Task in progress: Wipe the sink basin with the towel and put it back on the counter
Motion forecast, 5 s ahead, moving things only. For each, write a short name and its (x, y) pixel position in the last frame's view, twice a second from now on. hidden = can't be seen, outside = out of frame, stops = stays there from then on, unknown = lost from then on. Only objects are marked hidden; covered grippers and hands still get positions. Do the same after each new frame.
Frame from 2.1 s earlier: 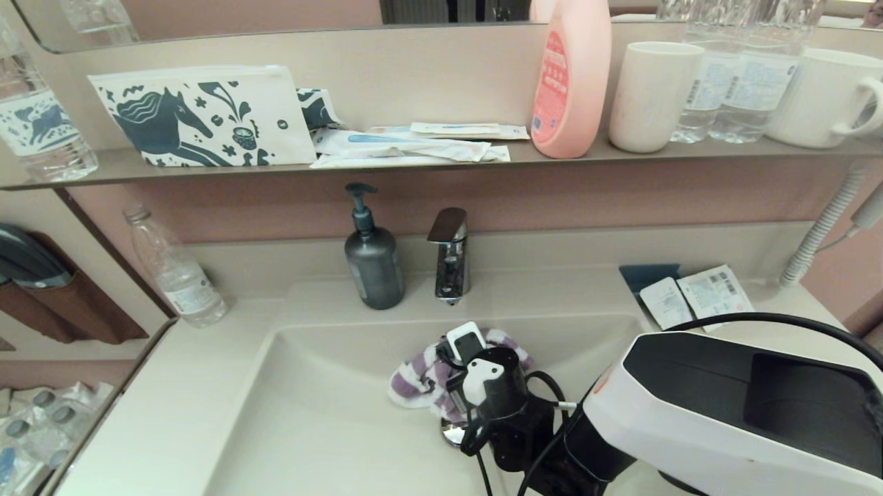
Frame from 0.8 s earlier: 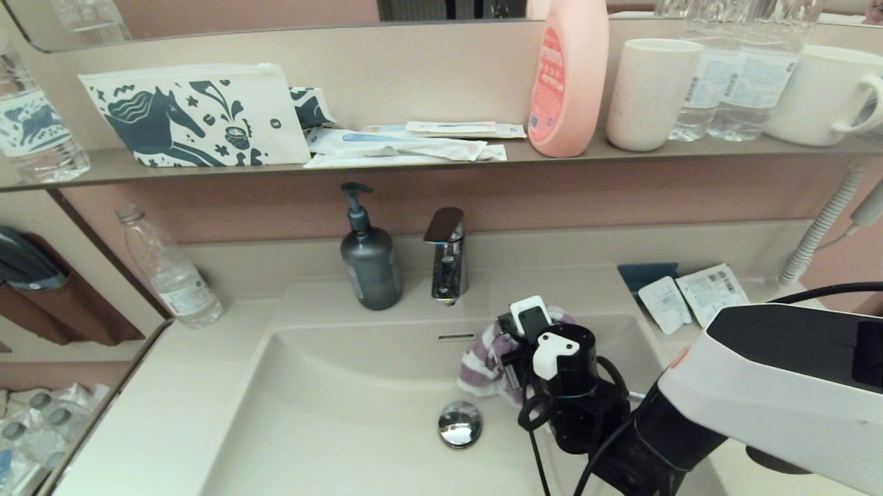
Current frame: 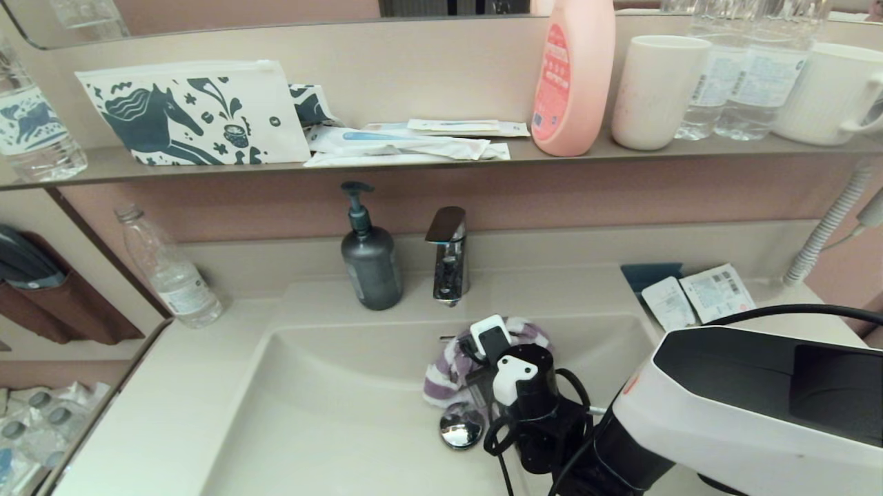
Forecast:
purple and white striped towel: (480, 364) (518, 365) (557, 366) (598, 363) (677, 356) (752, 361) (766, 387) (792, 404) (790, 399) (795, 388) (803, 351)
robot's right gripper: (495, 347) (547, 343) (598, 342) (633, 341) (745, 323) outside outside outside outside outside outside

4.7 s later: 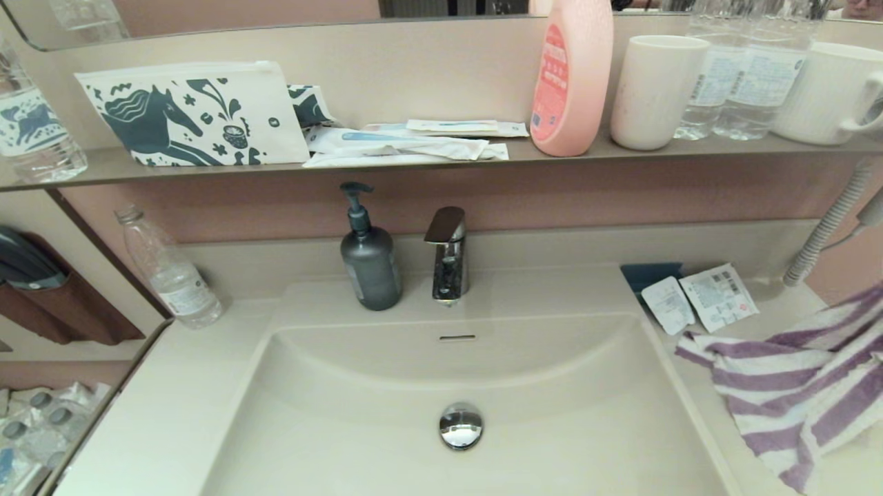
purple and white striped towel: (800, 383) (805, 323) (832, 304) (829, 314) (823, 337) (818, 360) (815, 380) (813, 392) stops
robot's right gripper: outside outside outside outside outside outside (854, 377) (873, 374) outside outside outside

